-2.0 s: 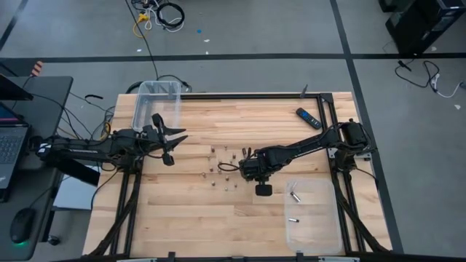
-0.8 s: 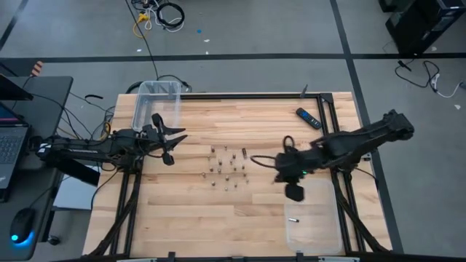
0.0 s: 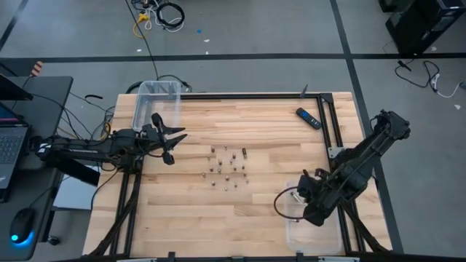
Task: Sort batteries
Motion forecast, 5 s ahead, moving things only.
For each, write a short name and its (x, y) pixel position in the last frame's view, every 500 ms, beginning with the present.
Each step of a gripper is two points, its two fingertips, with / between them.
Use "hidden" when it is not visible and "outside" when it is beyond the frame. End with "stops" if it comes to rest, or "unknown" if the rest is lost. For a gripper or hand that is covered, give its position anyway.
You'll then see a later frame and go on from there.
robot's right gripper: (307, 203)/(307, 201) (305, 203)/(306, 201) (303, 200)/(304, 198) (300, 199)/(303, 195) (301, 202)/(305, 196) (291, 194)/(293, 187) (263, 173)/(264, 166) (247, 180)/(246, 173) (248, 183)/(247, 177) stops

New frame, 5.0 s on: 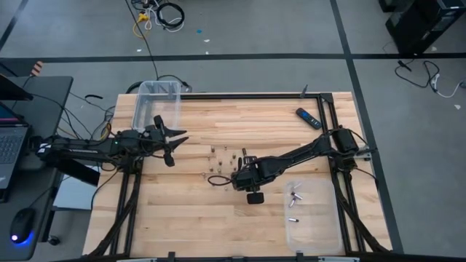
robot's right gripper: (247, 186)/(246, 180) (247, 185)/(246, 179) (247, 183)/(247, 181) (247, 183)/(247, 182) (266, 189)/(266, 188) (304, 201)/(304, 200) (315, 209)/(317, 207) (303, 204)/(305, 200) (267, 176)/(268, 172) (231, 169)/(231, 165) (224, 181)/(223, 177)

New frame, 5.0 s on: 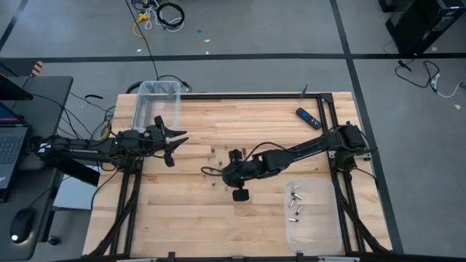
robot's right gripper: (224, 181)/(223, 177) (225, 192)/(224, 187) (226, 192)/(224, 187) (225, 191)/(224, 186) (224, 193)/(224, 187) (225, 193)/(224, 188) (223, 192)/(222, 191) (231, 191)/(231, 190) (280, 198)/(280, 196) (302, 197)/(302, 196) (304, 195)/(306, 192)

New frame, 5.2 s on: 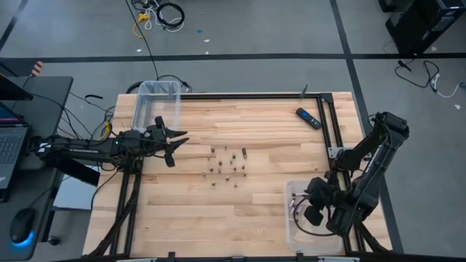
dark metallic battery: (227, 178) (227, 178) hidden hidden hidden hidden hidden hidden hidden (237, 178) (237, 178)
robot's right gripper: (303, 196)/(305, 193) (278, 183)/(279, 180) (241, 164)/(241, 161) (219, 165)/(219, 161) (216, 173)/(218, 167) stops

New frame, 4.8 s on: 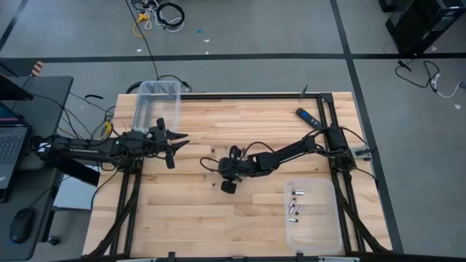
robot's left gripper: (188, 136)/(189, 141) (188, 136)/(189, 141) (188, 136)/(189, 141) (188, 135)/(189, 140) (188, 135)/(189, 140) (188, 135)/(189, 140) (190, 152)/(190, 157) (192, 166)/(191, 171) (200, 172)/(199, 177) stops
robot's right gripper: (218, 171)/(219, 167) (218, 172)/(218, 170) (228, 184)/(228, 182) (276, 196)/(276, 194) (311, 206)/(312, 204) (311, 210)/(314, 206) (296, 196)/(298, 192) (283, 177)/(285, 173) (281, 173)/(283, 168) stops

